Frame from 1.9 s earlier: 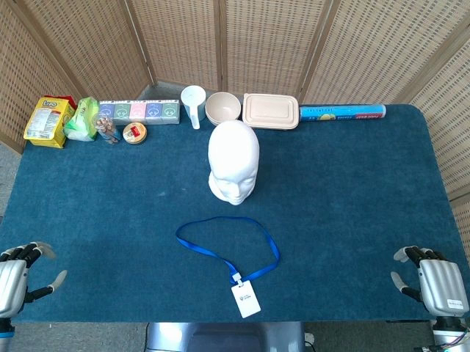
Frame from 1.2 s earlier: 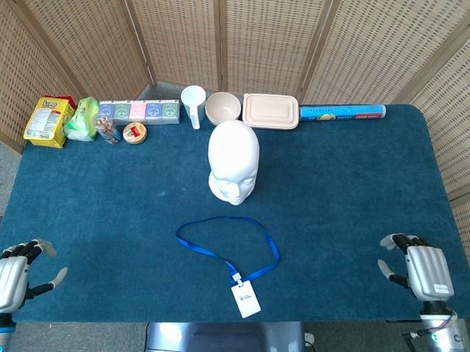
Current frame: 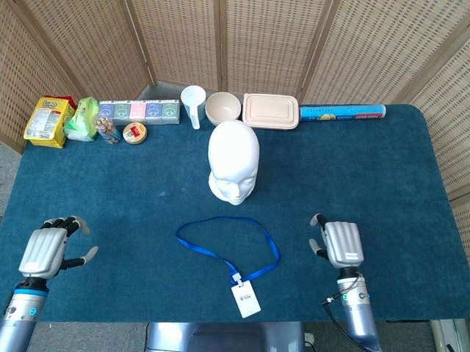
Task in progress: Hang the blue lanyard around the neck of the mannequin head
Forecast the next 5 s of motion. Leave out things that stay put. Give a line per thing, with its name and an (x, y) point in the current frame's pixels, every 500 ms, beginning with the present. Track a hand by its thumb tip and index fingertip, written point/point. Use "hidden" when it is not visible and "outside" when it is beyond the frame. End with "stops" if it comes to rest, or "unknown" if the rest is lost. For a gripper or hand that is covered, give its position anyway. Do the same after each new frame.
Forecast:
left robot hand: (97, 248)/(88, 233) (107, 246)/(99, 231) (113, 245)/(106, 230) (113, 244)/(106, 230) (113, 244)/(105, 230) (114, 244)/(107, 230) (114, 244)/(107, 230) (111, 245)/(104, 230) (110, 245)/(103, 231) (121, 241)/(114, 227) (148, 234)/(142, 218)
right robot hand: (311, 240)/(311, 224) (287, 241)/(286, 227) (271, 241)/(270, 226) (263, 237)/(262, 224) (258, 234)/(257, 221) (262, 231)/(261, 219) (266, 230)/(266, 219) (267, 228)/(267, 222) (266, 227)/(266, 223) (264, 228)/(264, 224) (262, 230)/(261, 226)

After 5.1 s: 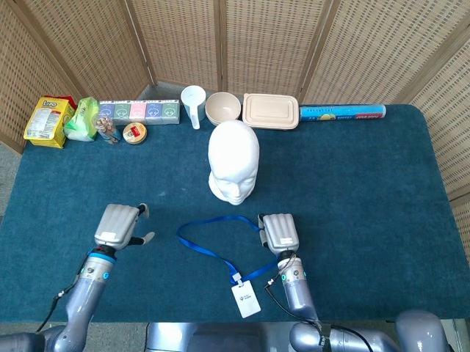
left robot hand: (154, 233)/(147, 217) (175, 234)/(168, 219) (185, 231)/(179, 219) (189, 229)/(184, 219) stops
right robot hand: (261, 230)/(261, 227) (264, 231)/(264, 227) (267, 231)/(267, 227) stops

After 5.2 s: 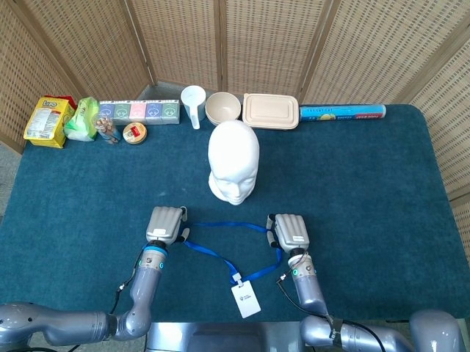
blue lanyard with badge: (236, 265) (236, 266) (236, 266) (236, 267) (236, 268) (236, 265) (233, 258) (221, 225) (218, 197) (226, 183) (235, 171)
left robot hand: (188, 229)/(184, 220) (189, 227)/(187, 221) (187, 226)/(187, 222) (185, 225)/(185, 222) (184, 226)/(184, 223) (182, 222)/(182, 219) (181, 216)/(182, 213) (176, 197)/(178, 194) (171, 175)/(174, 172) (176, 166)/(179, 163) (184, 163)/(187, 159)
right robot hand: (269, 232)/(268, 228) (269, 232)/(269, 228) (270, 232)/(269, 228) (270, 232)/(269, 229) (270, 232)/(269, 229) (268, 232)/(267, 227) (265, 227)/(264, 223) (269, 210)/(267, 206) (280, 189)/(278, 184) (290, 168)/(287, 164) (299, 151)/(297, 146)

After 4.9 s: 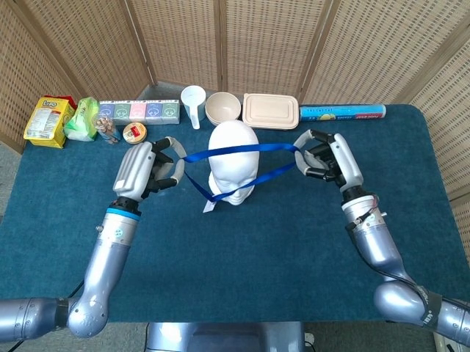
blue lanyard with badge: (234, 171) (242, 173) (251, 172) (244, 168) (237, 168) (231, 168) (229, 167) (229, 166) stops
left robot hand: (181, 161)/(184, 157) (192, 171)/(196, 167) (193, 169)/(196, 166) (188, 156)/(191, 153) (184, 148)/(187, 144) (181, 142)/(183, 138) (181, 136)/(183, 132) (181, 132)/(183, 128) (180, 131)/(182, 127) stops
right robot hand: (297, 152)/(295, 147) (309, 147)/(306, 142) (320, 136)/(317, 132) (308, 130)/(305, 126) (297, 126)/(295, 122) (287, 123)/(285, 119) (281, 118)/(279, 115) (277, 117)/(275, 113) (276, 115)/(274, 112) stops

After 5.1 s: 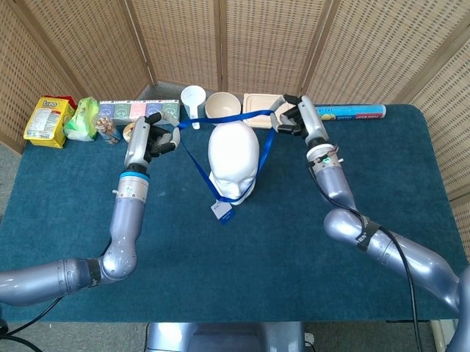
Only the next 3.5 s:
blue lanyard with badge: (226, 164) (227, 163) (227, 163) (209, 177) (206, 184) stops
left robot hand: (177, 128)/(178, 125) (177, 128)/(178, 124) (177, 128)/(178, 124) (188, 138)/(174, 121) (181, 153)/(165, 122) (156, 176)/(148, 141) (119, 209)/(113, 172) (86, 243)/(81, 208)
right robot hand: (272, 114)/(270, 111) (273, 112)/(271, 109) (272, 111)/(270, 109) (269, 120)/(270, 106) (279, 124)/(282, 107) (305, 138)/(307, 122) (337, 173)/(339, 158) (362, 209)/(365, 195)

